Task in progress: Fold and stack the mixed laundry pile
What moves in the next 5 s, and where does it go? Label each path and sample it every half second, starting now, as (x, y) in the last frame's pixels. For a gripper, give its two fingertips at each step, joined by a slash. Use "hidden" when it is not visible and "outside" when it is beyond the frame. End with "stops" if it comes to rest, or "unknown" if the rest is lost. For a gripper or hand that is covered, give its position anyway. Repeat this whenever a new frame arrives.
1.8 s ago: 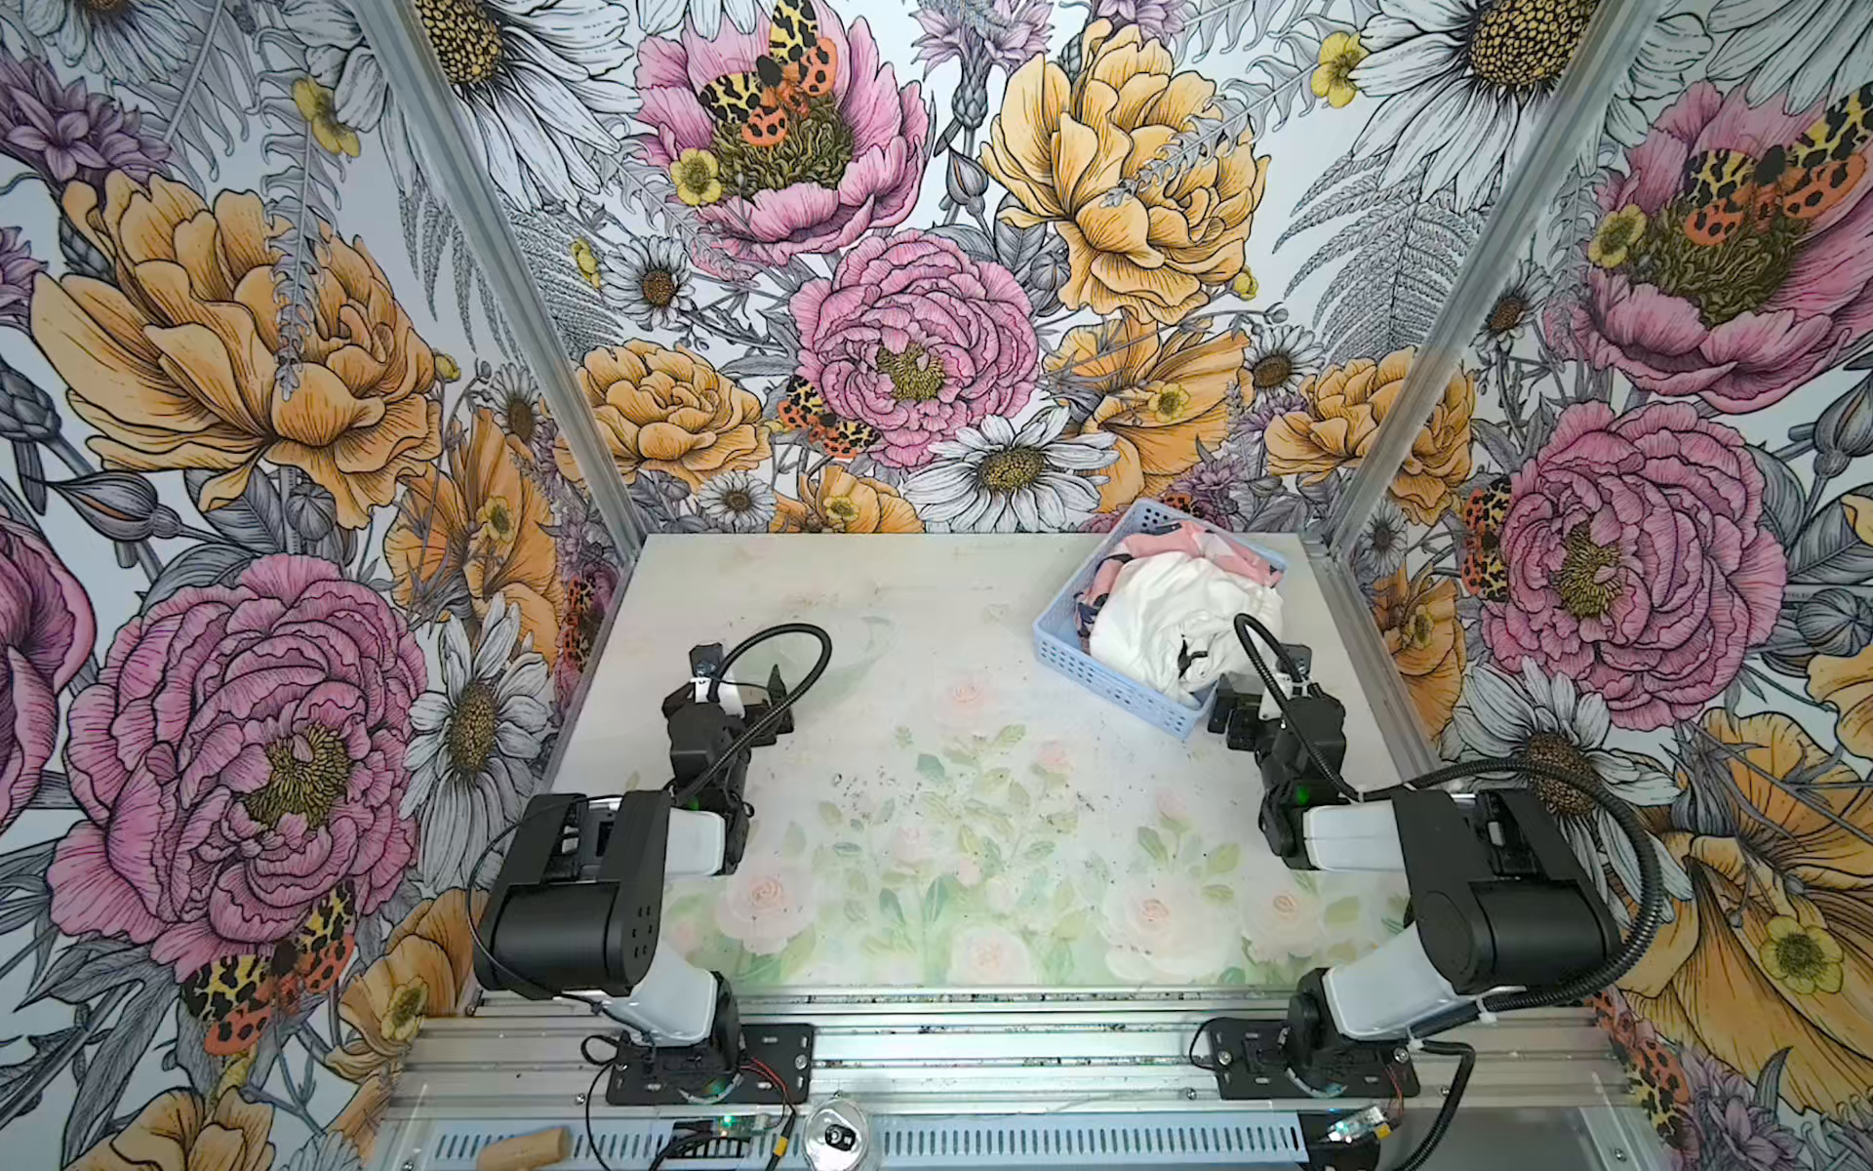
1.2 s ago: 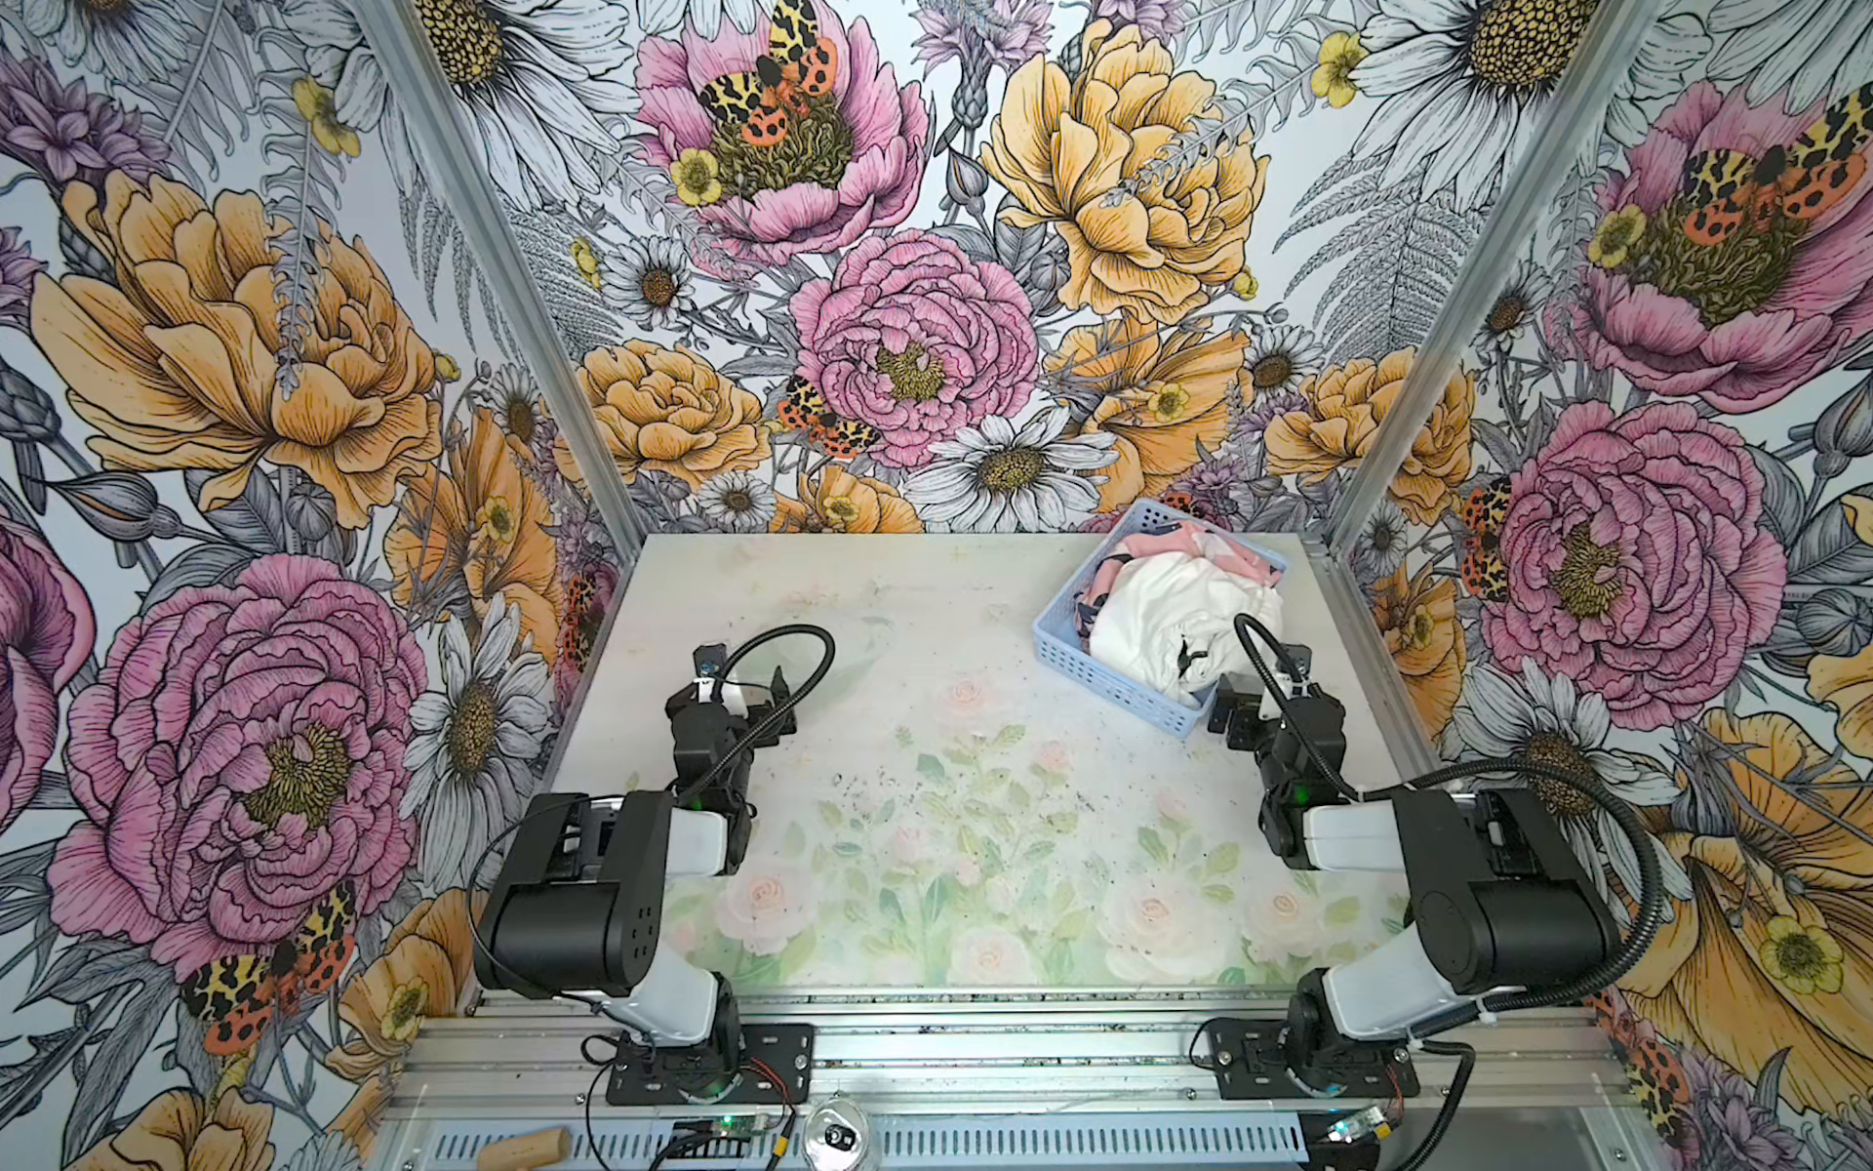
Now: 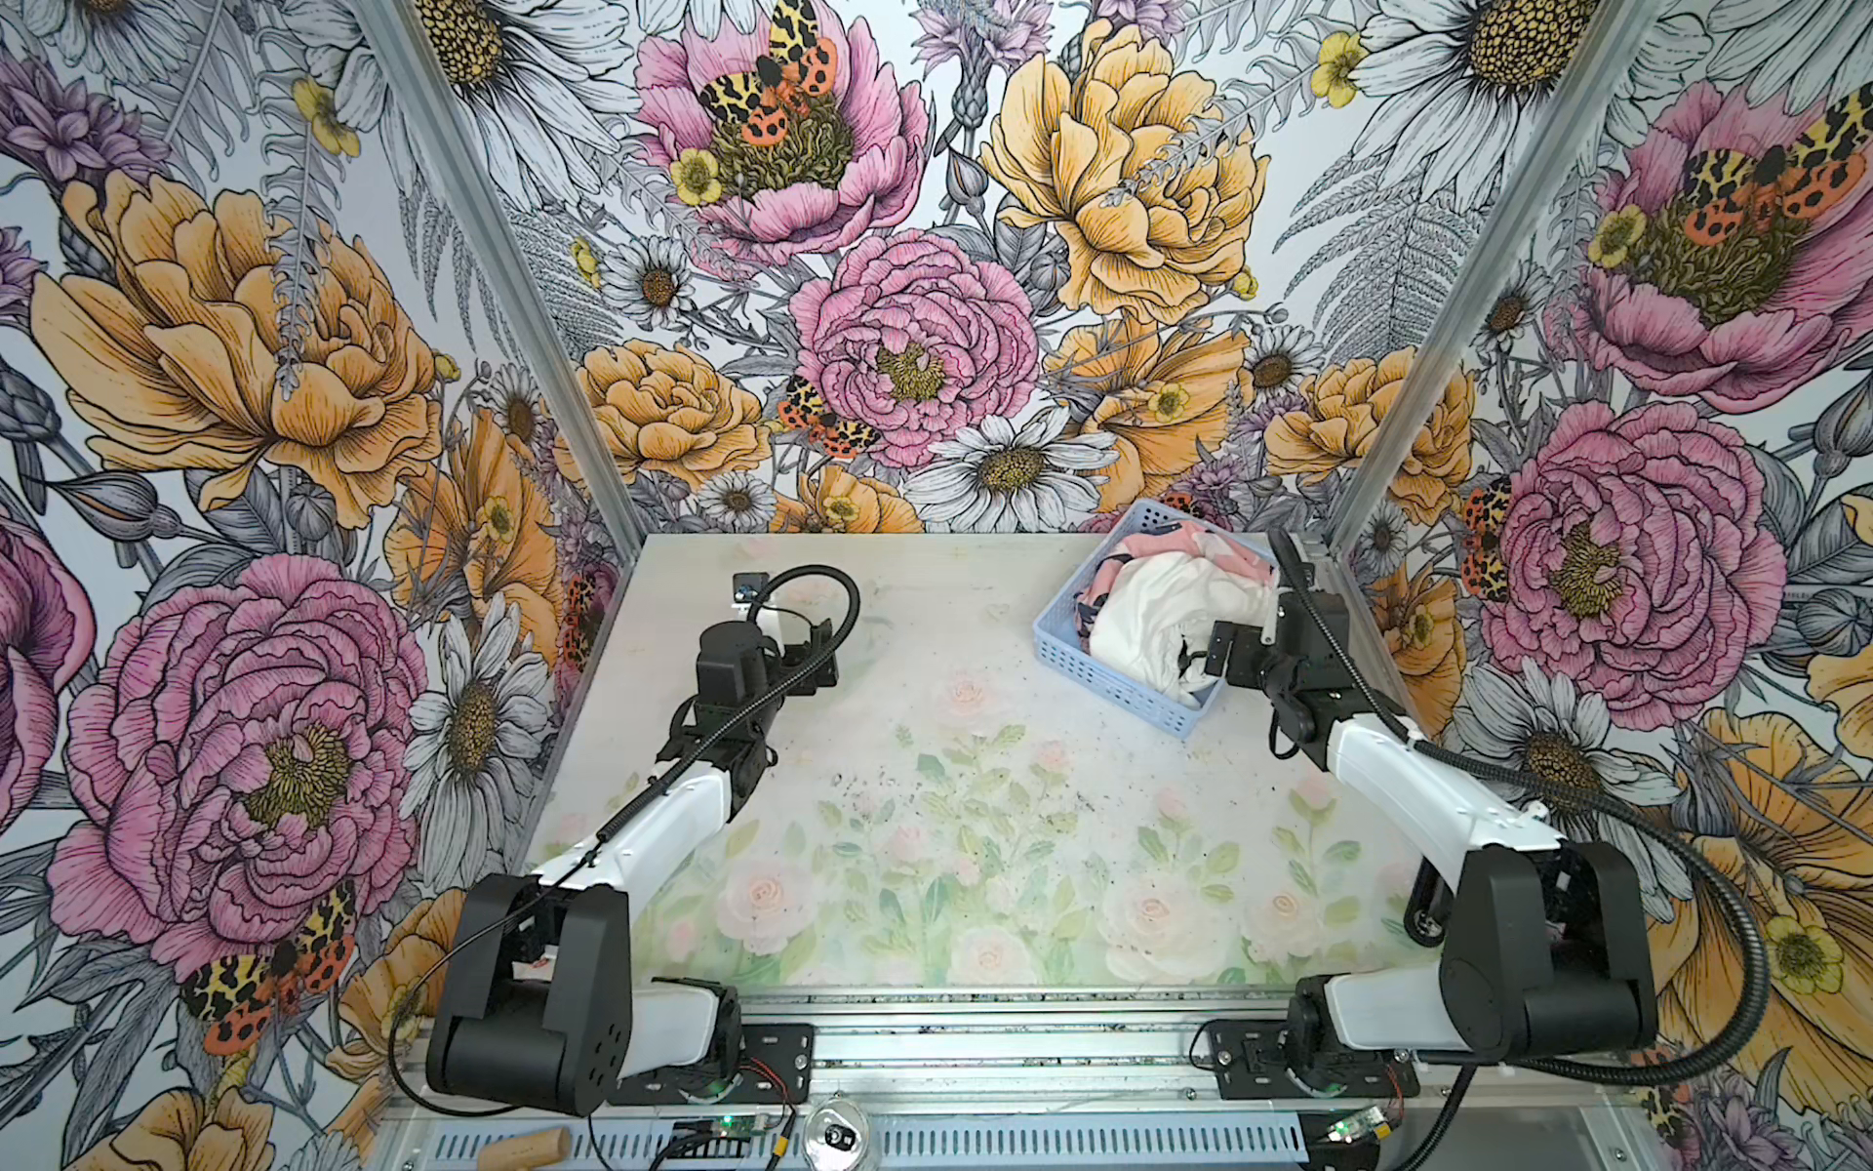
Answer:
light blue laundry basket: (1159, 615) (1168, 621) (1194, 638) (1225, 625) (1255, 611) (1268, 606) stops
white T-shirt with robot print: (1176, 624) (1182, 626) (1206, 641) (1238, 626) (1269, 612) (1282, 606) (1282, 606) (1240, 618) (1137, 649) (1033, 679) (1022, 693)
pink patterned garment: (1162, 594) (1168, 600) (1182, 618) (1213, 608) (1243, 598) (1256, 594) stops
left gripper: (767, 626)/(825, 624) (796, 670)/(849, 667) (828, 679)/(878, 676) (834, 686)/(883, 685) (840, 694)/(888, 693) (848, 694)/(894, 694) (856, 688)/(902, 690) (853, 681)/(900, 684) (834, 672)/(880, 674) (814, 663)/(861, 664) (862, 726)/(897, 737)
right gripper: (1185, 650)/(1214, 632) (1197, 667)/(1214, 659) (1147, 659)/(1150, 624) (1156, 650)/(1157, 619) (1164, 642)/(1165, 614) (1194, 629)/(1197, 608) (1238, 613)/(1247, 601) (1236, 581)/(1247, 575) (1167, 526)/(1175, 518) (1097, 471)/(1103, 462) (1068, 557)/(1074, 542)

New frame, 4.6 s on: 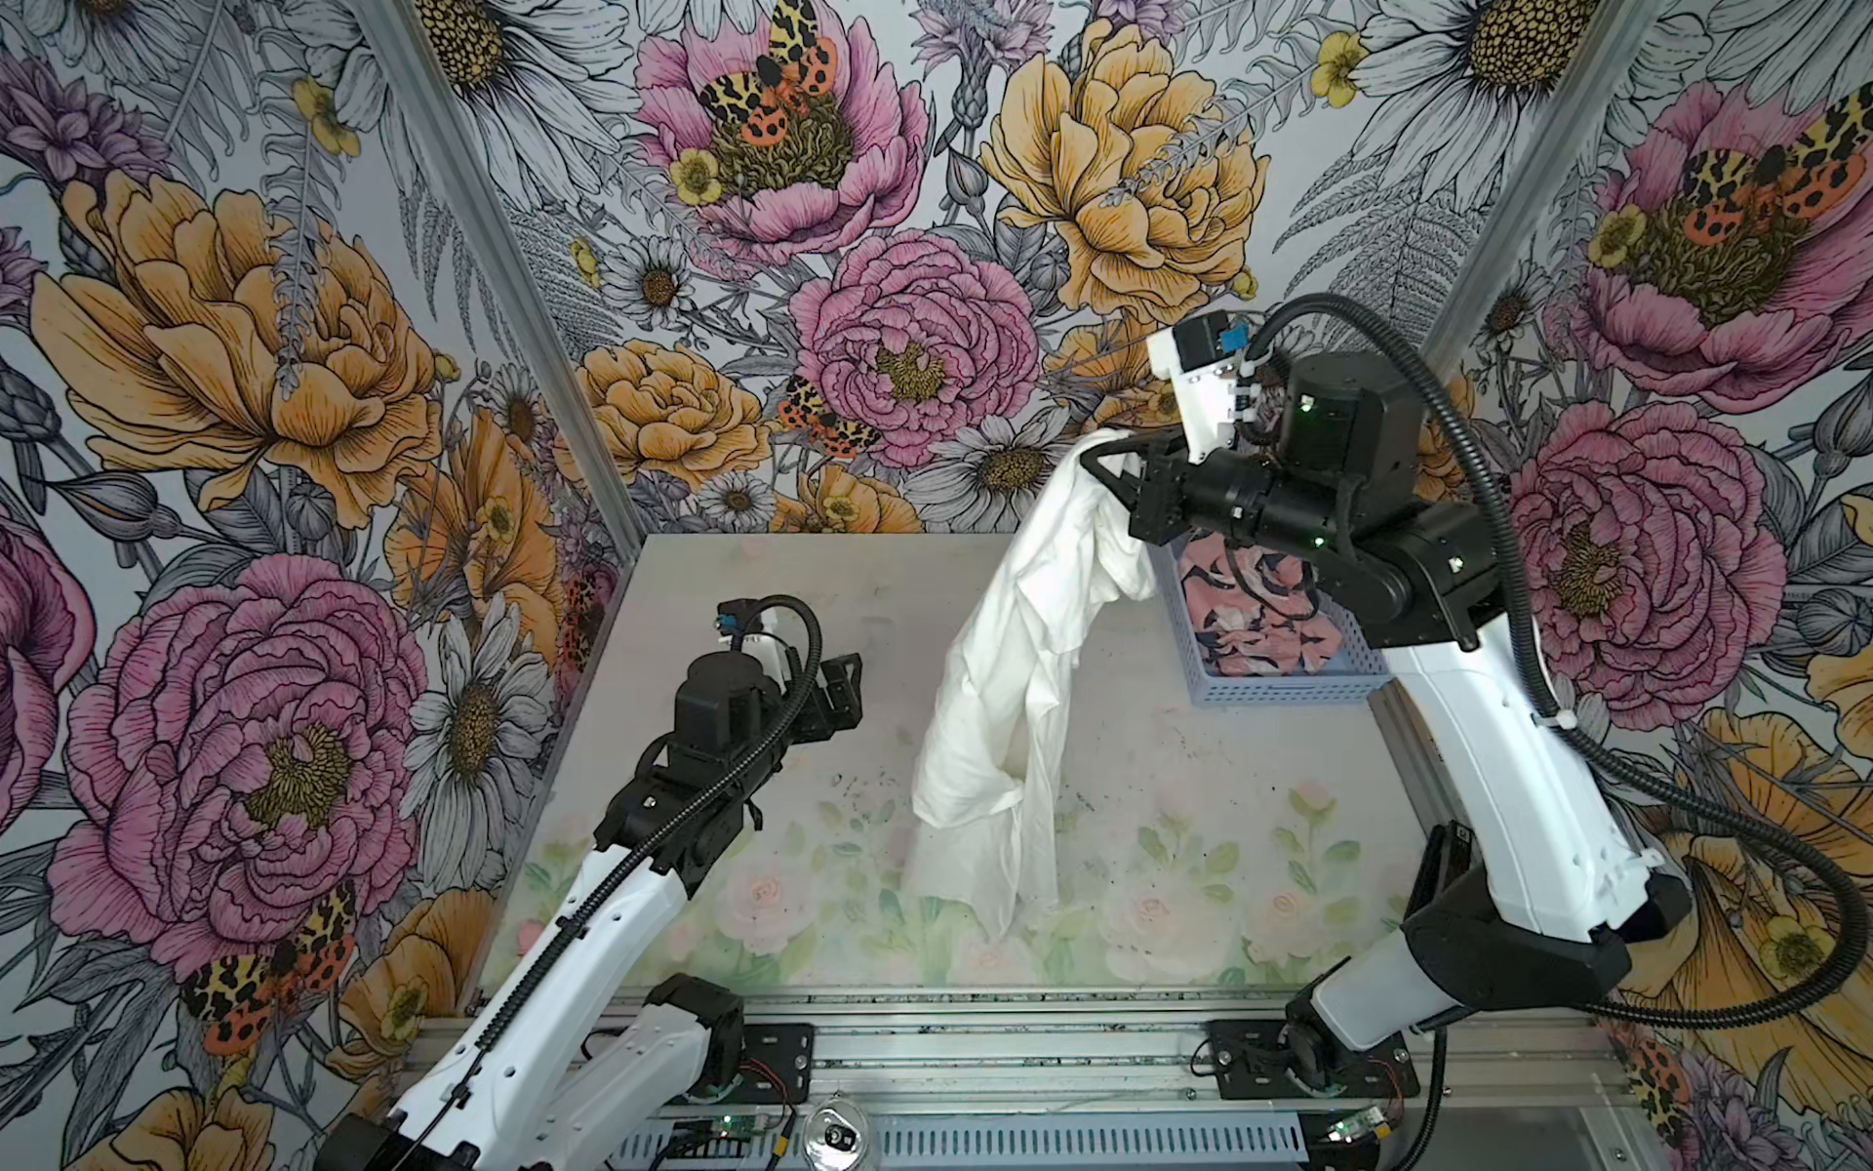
white T-shirt with robot print: (1013, 685) (1025, 695) (1037, 705) (1044, 707) (1045, 706) (1041, 711) (1035, 715) (1029, 716) (1023, 717) (993, 728) (957, 742)
left gripper: (811, 662)/(857, 662) (875, 742)/(907, 756) (940, 823)/(958, 849) (959, 858)/(969, 891) (933, 855)/(940, 882) (893, 822)/(898, 838) (867, 791)/(873, 803) (853, 774)/(861, 784) (840, 756)/(848, 765) (808, 716)/(823, 729) (771, 671)/(795, 690)
right gripper: (1083, 460)/(1089, 451) (1065, 582)/(1070, 564) (1046, 704)/(1052, 678) (1009, 763)/(1011, 734) (1003, 768)/(1003, 737) (990, 785)/(992, 754) (971, 796)/(972, 766) (966, 795)/(964, 764) stops

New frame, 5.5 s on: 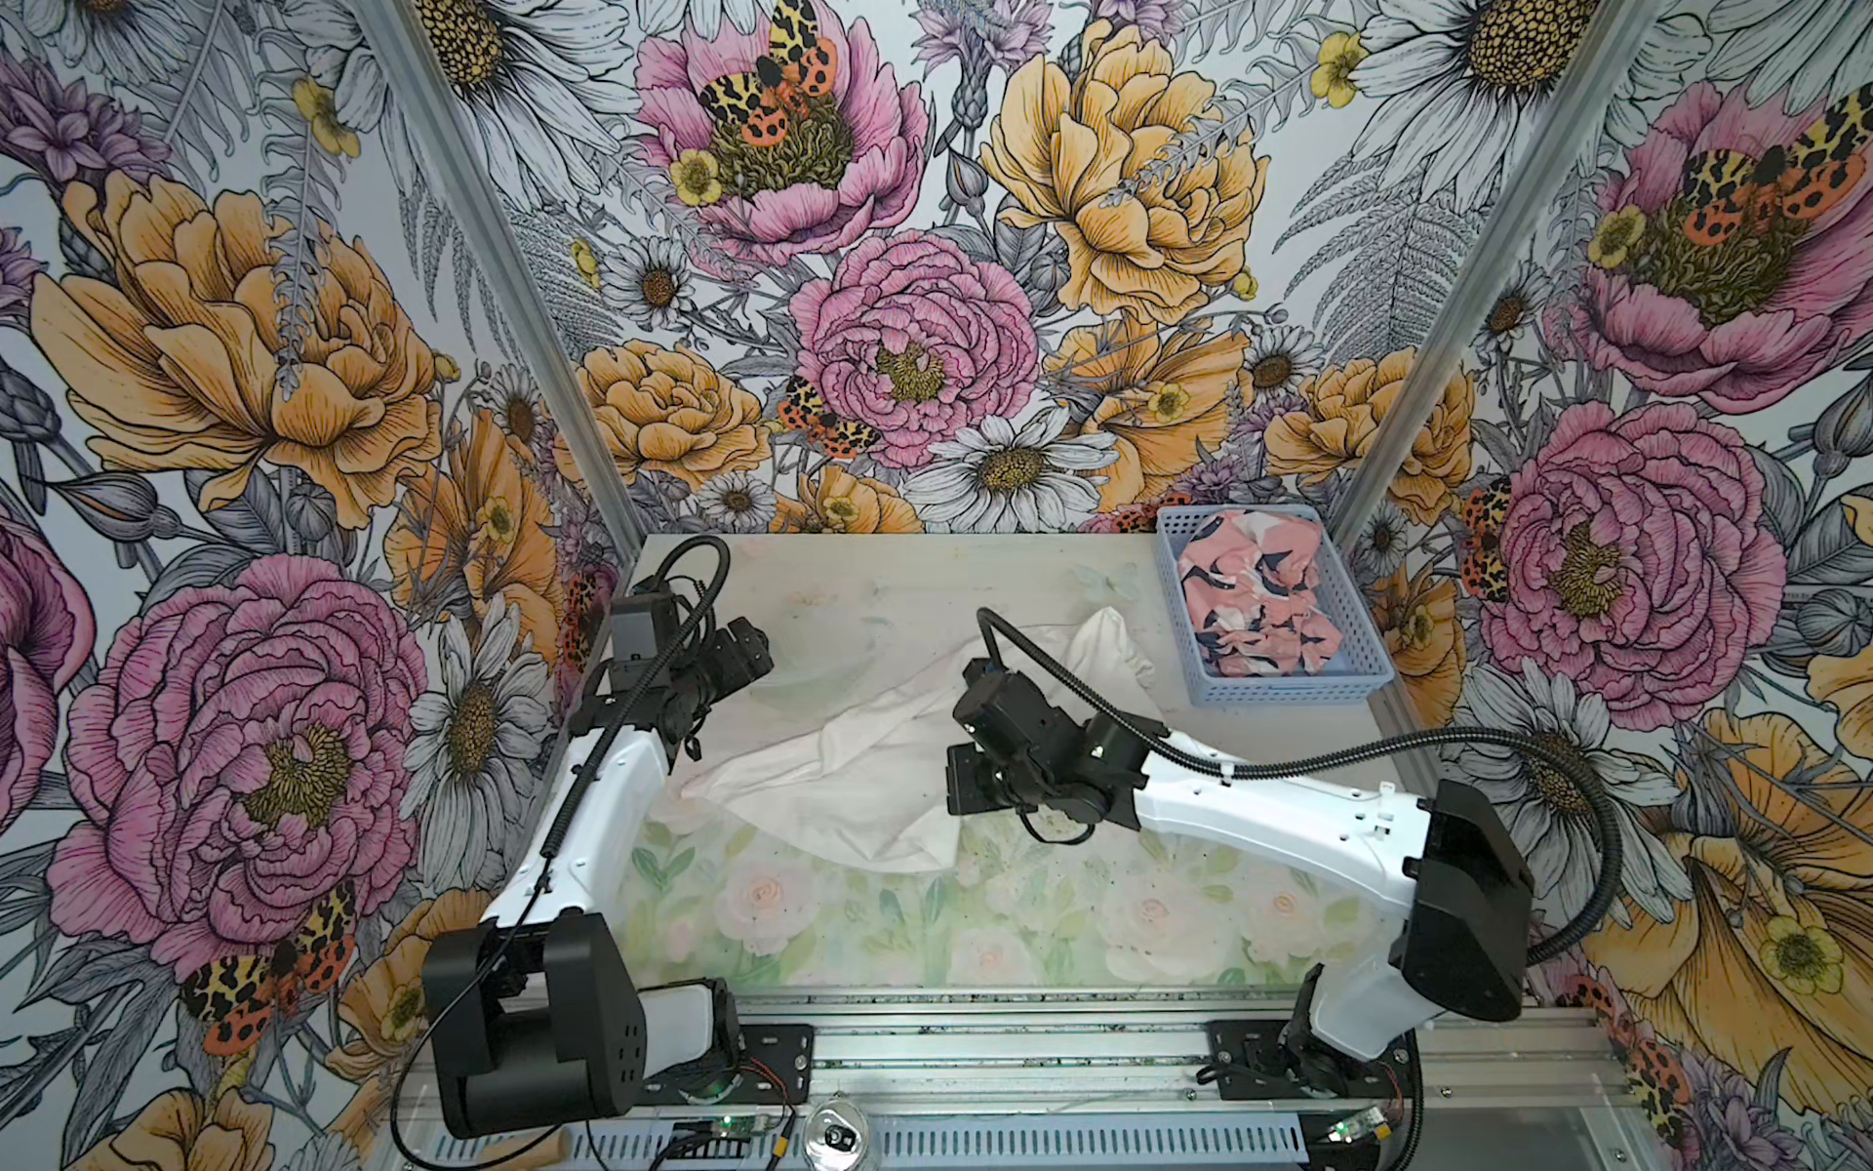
white T-shirt with robot print: (922, 755) (939, 745) (956, 735) (965, 729) (963, 729) (1028, 694) (1046, 683) (988, 733) stops
left gripper: (735, 626)/(767, 650) (807, 676)/(829, 703) (879, 726)/(891, 756) (911, 753)/(917, 781) (884, 748)/(889, 764) (850, 655)/(857, 664) (805, 558)/(814, 564) (777, 610)/(795, 614) (808, 732)/(826, 747) (806, 780)/(820, 795) (793, 808)/(803, 818)
right gripper: (951, 802)/(951, 761) (1009, 768)/(1009, 732) (1066, 735)/(1066, 703) (1100, 709)/(1101, 684) (1100, 696)/(1103, 682) (1196, 590)/(1200, 578) (1199, 497)/(1205, 485) (1097, 545)/(1103, 524) (1120, 723)/(1121, 693) (1134, 759)/(1134, 734) (1140, 754)/(1140, 737)

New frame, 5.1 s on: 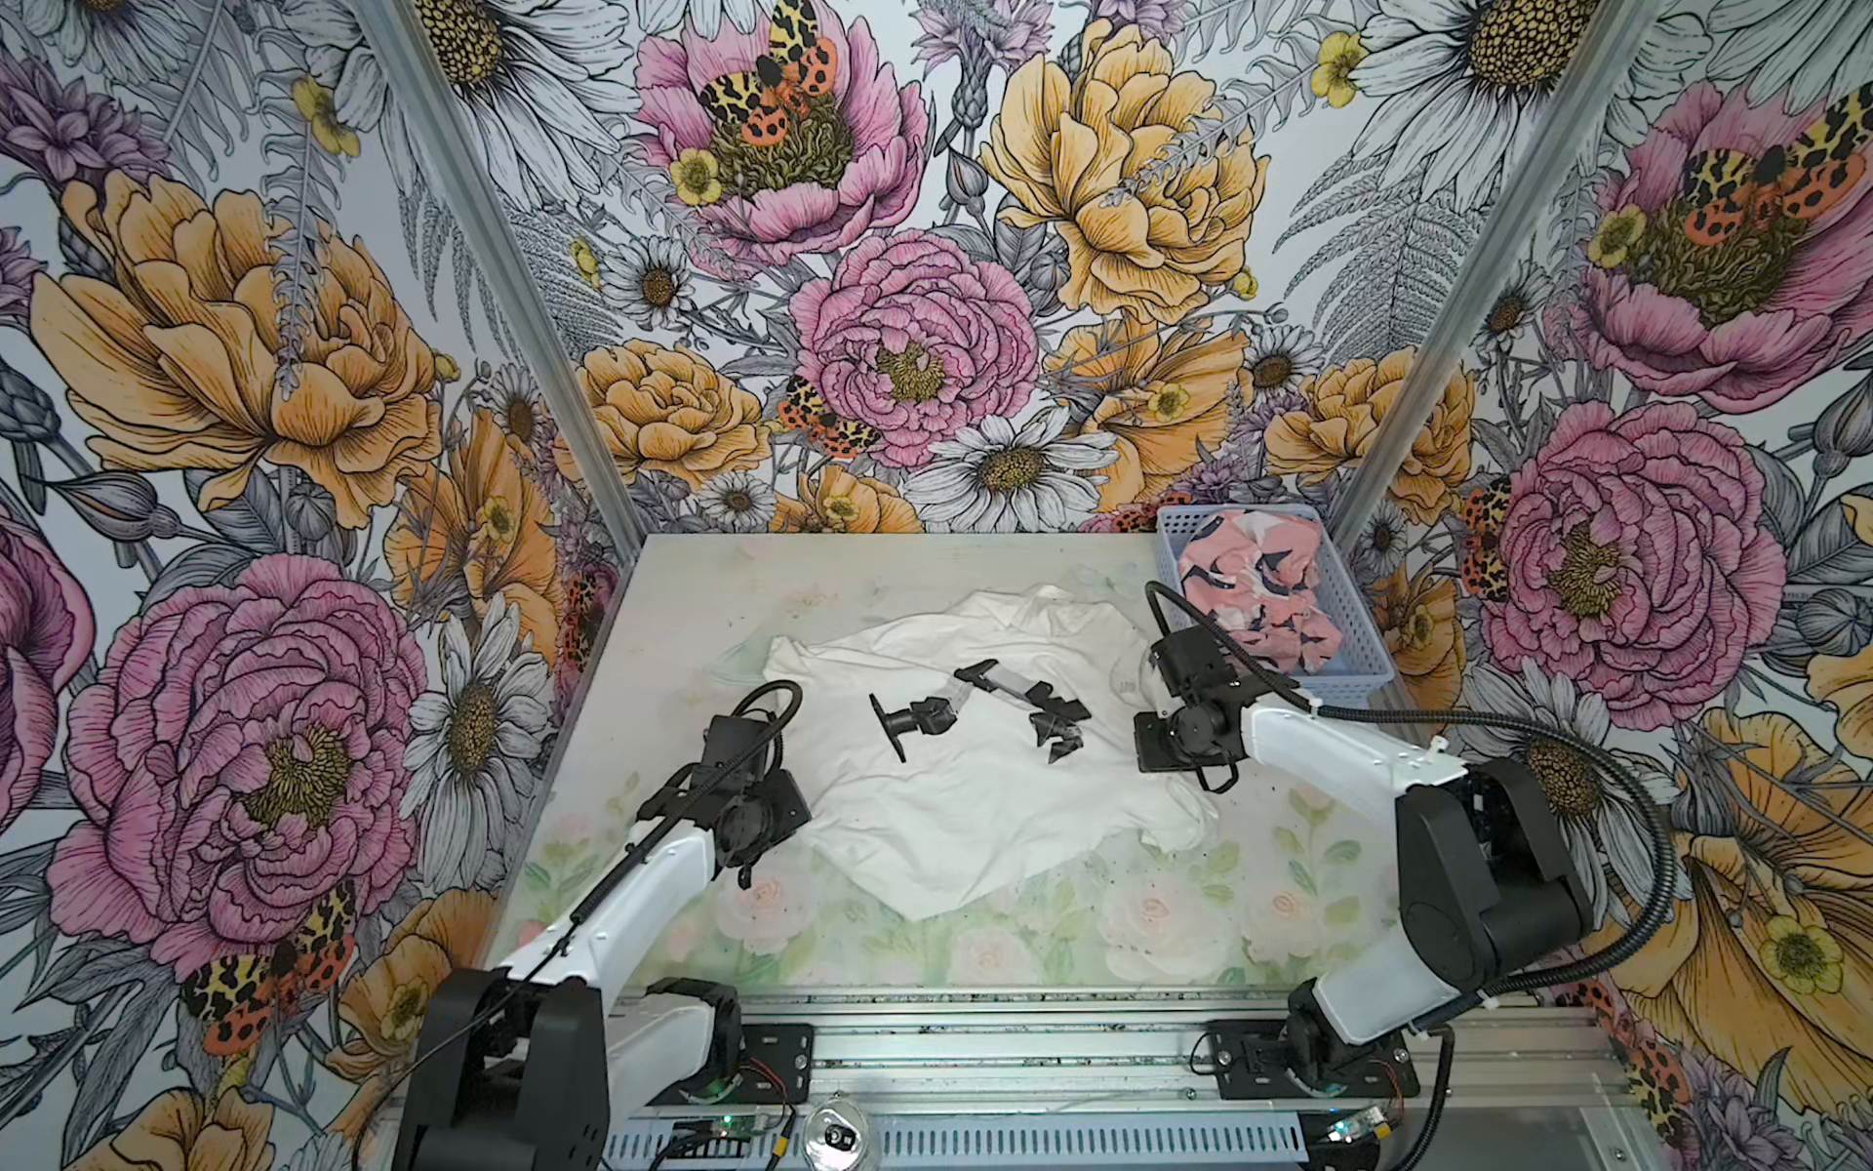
white T-shirt with robot print: (978, 744) (1001, 732) (986, 785) (995, 782) (995, 782) (995, 782) (997, 777) (986, 773) (972, 770) (1008, 809) (1001, 811)
left gripper: (790, 814)/(799, 823) (767, 720)/(776, 729) (764, 732)/(773, 738) (770, 767)/(793, 793) (778, 849)/(802, 872) (802, 837)/(811, 849) (765, 786)/(774, 793) (729, 755)/(738, 762) (694, 729)/(702, 738) (695, 743)/(704, 751) (703, 753)/(712, 759)
right gripper: (1141, 752)/(1141, 738) (1206, 717)/(1209, 706) (1165, 708)/(1168, 697) (1141, 703)/(1141, 673) (1159, 711)/(1159, 682) (1171, 747)/(1171, 714) (1183, 756)/(1185, 739) (1190, 741)/(1195, 729) (1197, 720)/(1203, 711) (1180, 825)/(1188, 812) (1157, 850)/(1170, 818)

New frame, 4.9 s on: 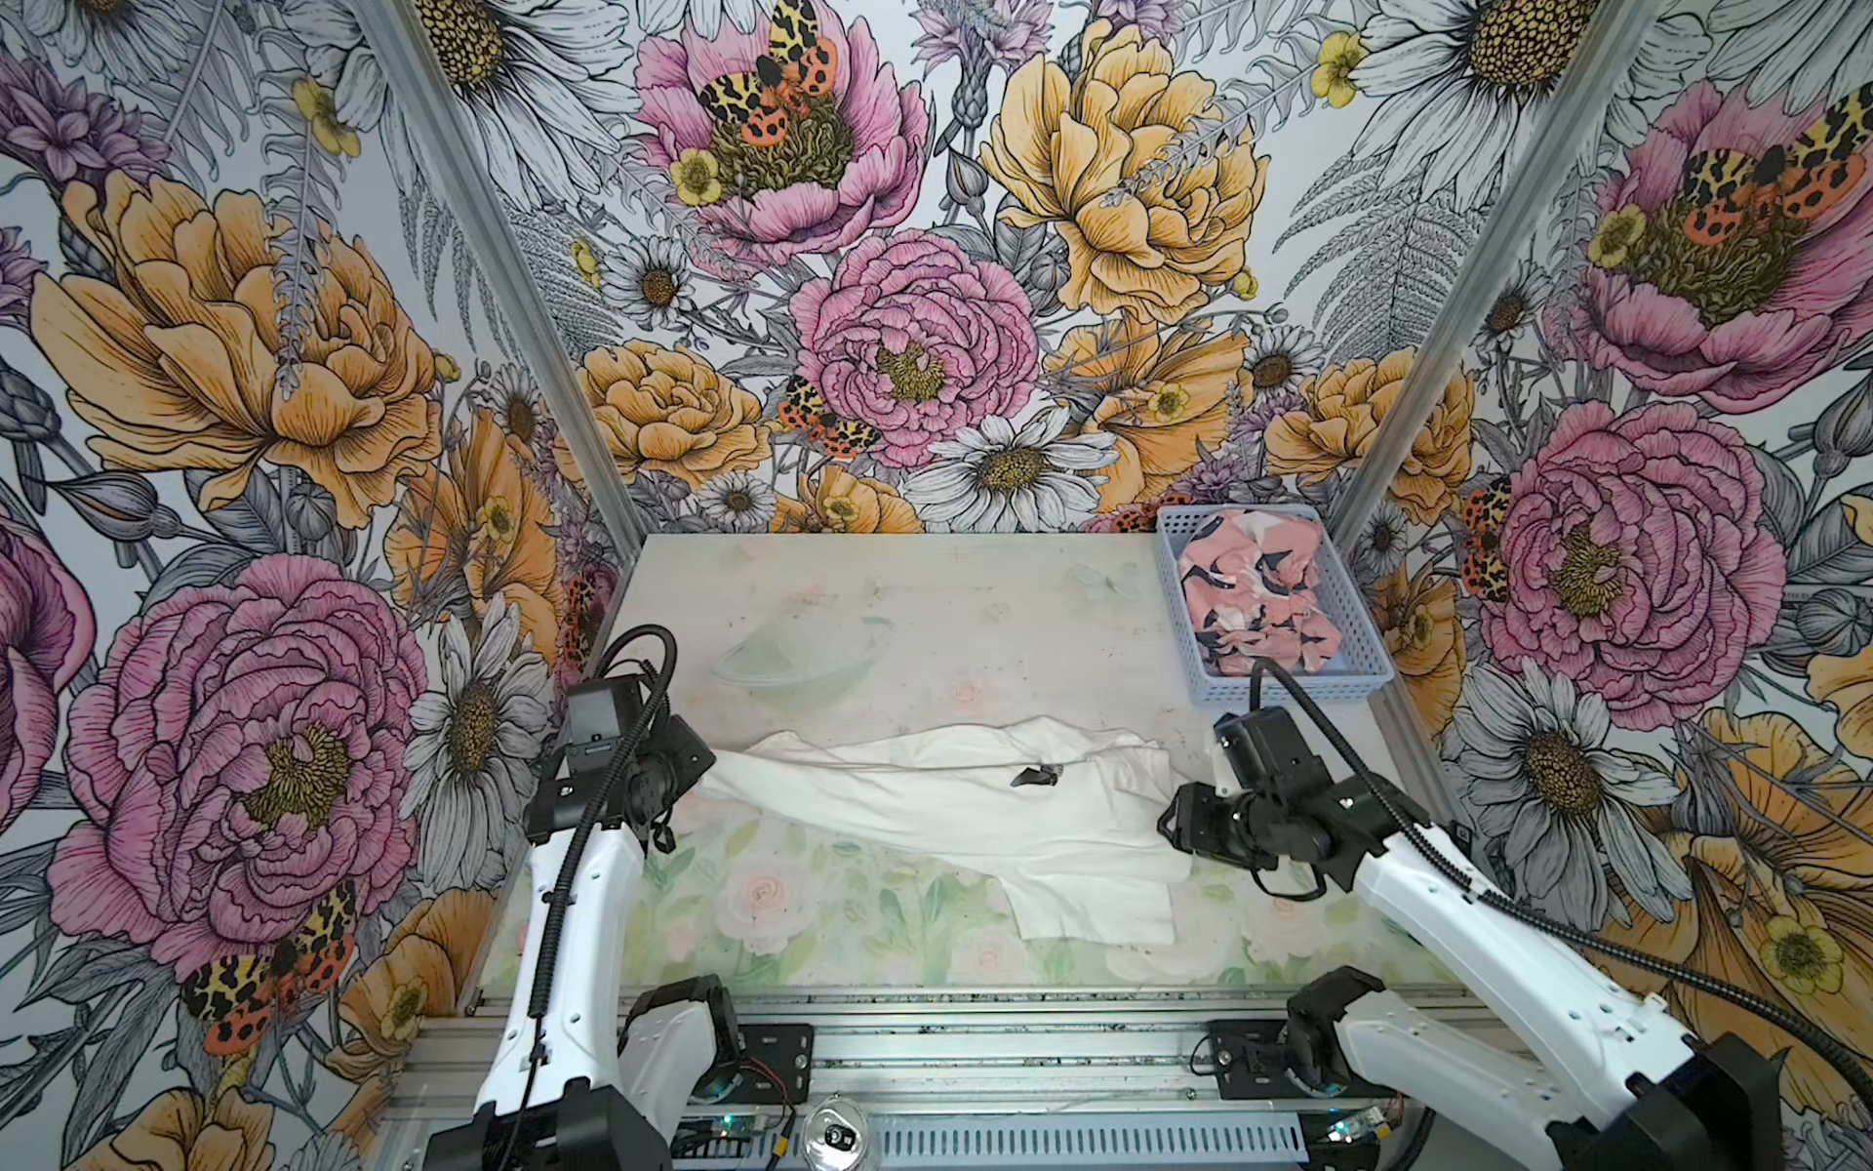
white T-shirt with robot print: (1001, 811) (1001, 811) (1001, 811) (948, 790) (960, 714) (964, 625) (966, 590) (961, 584) (941, 439) (946, 504) (951, 639)
left gripper: (702, 752)/(711, 758) (708, 755)/(717, 764) (711, 758)/(720, 767) (705, 741)/(714, 749) (656, 594)/(664, 600) (592, 470)/(602, 476) (553, 389)/(565, 395) (595, 356)/(607, 362) (596, 262)/(608, 268) (625, 424)/(635, 429) (682, 642)/(690, 648)
right gripper: (1159, 834)/(1174, 802) (1151, 914)/(1157, 879) (1144, 919)/(1147, 905) (1144, 793)/(1150, 782) (1232, 591)/(1238, 583) (1320, 449)/(1328, 438) (1380, 332)/(1389, 320) (1298, 269)/(1306, 260) (1311, 197)/(1322, 188) (1275, 367)/(1285, 358) (1224, 641)/(1230, 633)

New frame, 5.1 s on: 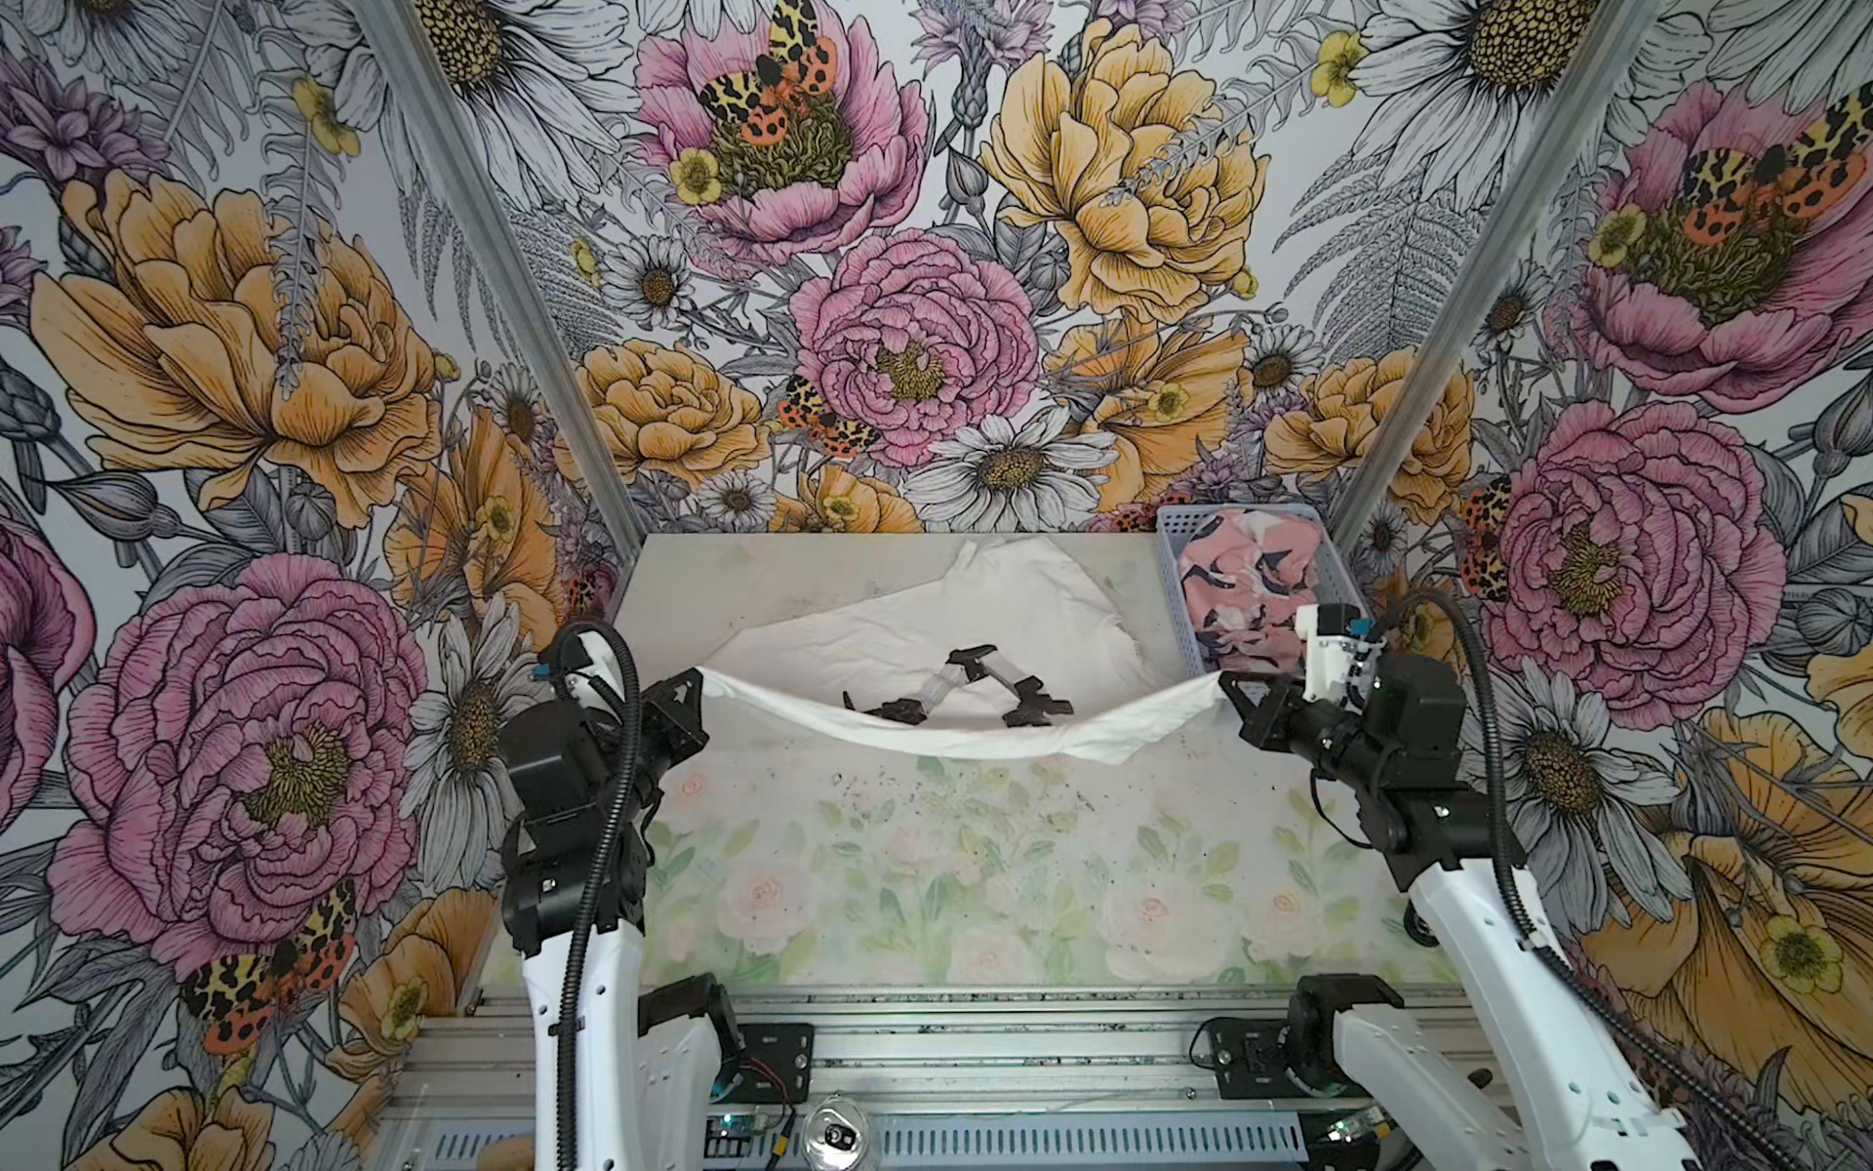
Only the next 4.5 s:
white T-shirt with robot print: (951, 659) (963, 722) (957, 747) stops
left gripper: (691, 670)/(699, 676) (707, 798)/(715, 807) (685, 864)/(694, 873) (686, 867)/(695, 876) (691, 865)/(699, 873) (710, 831)/(719, 837) (720, 811)/(729, 817) (721, 812)/(731, 819) (731, 818)/(748, 832) (741, 824)/(765, 845)
right gripper: (1217, 682)/(1223, 673) (1233, 798)/(1239, 789) (1243, 864)/(1248, 855) (1224, 820)/(1230, 811) (1206, 776)/(1211, 767) (1182, 738)/(1188, 729) (1163, 719)/(1169, 710) (1151, 717)/(1157, 701) (1132, 735)/(1140, 712) (1114, 753)/(1123, 723)

